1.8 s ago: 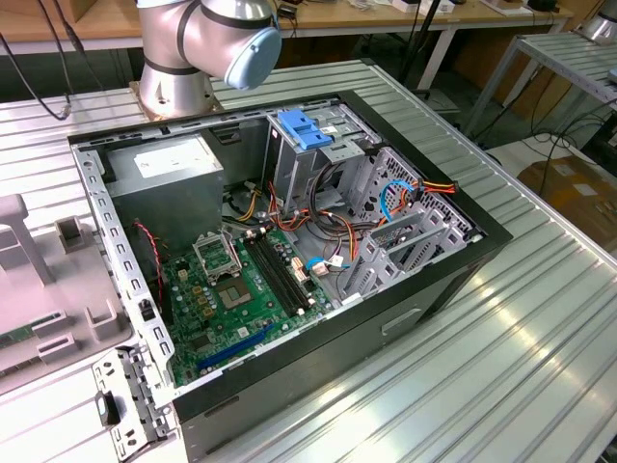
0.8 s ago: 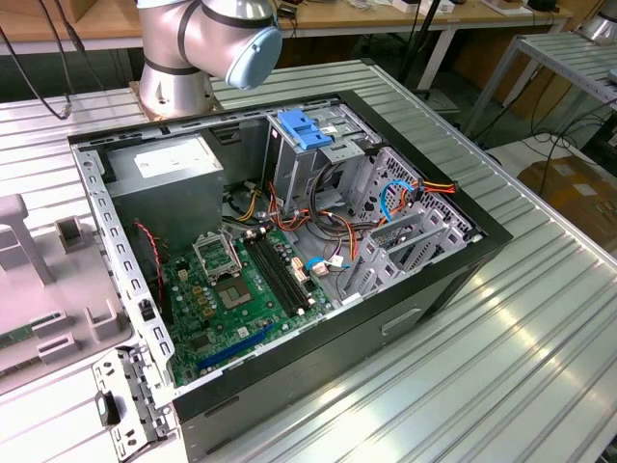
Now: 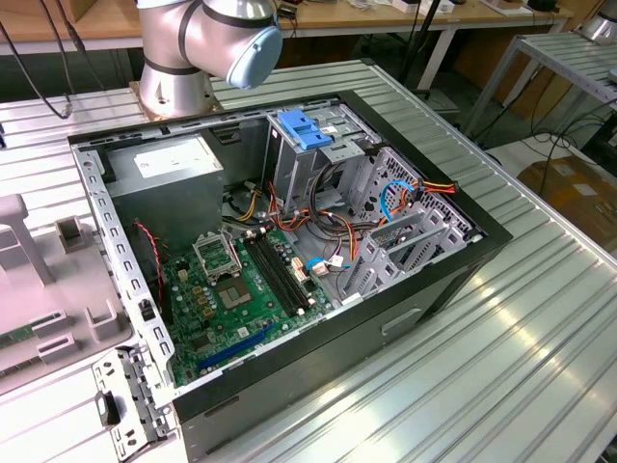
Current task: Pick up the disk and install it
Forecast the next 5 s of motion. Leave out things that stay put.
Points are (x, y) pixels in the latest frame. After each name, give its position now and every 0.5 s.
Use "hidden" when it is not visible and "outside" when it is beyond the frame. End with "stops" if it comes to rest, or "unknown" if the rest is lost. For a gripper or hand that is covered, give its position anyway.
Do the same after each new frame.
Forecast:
hard disk in blue caddy: (2, 137) (4, 133) (6, 129) (8, 124) (10, 119) (12, 111) (14, 104) (17, 98) (19, 95) (21, 93) (22, 90)

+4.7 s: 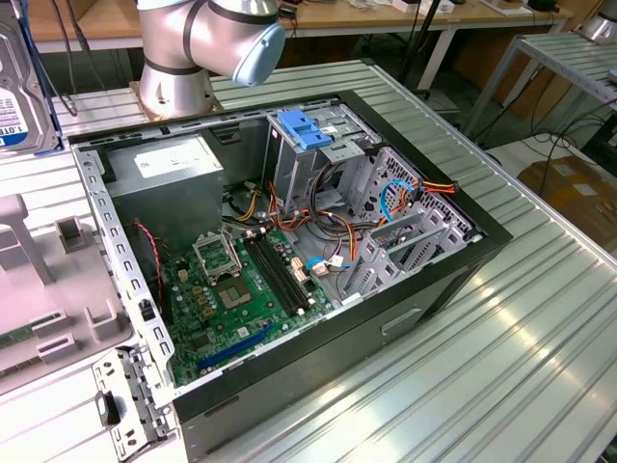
hard disk in blue caddy: (21, 92) (23, 89) (25, 87) (27, 85) (29, 84) (31, 83) (33, 82) (35, 81) (37, 80) stops

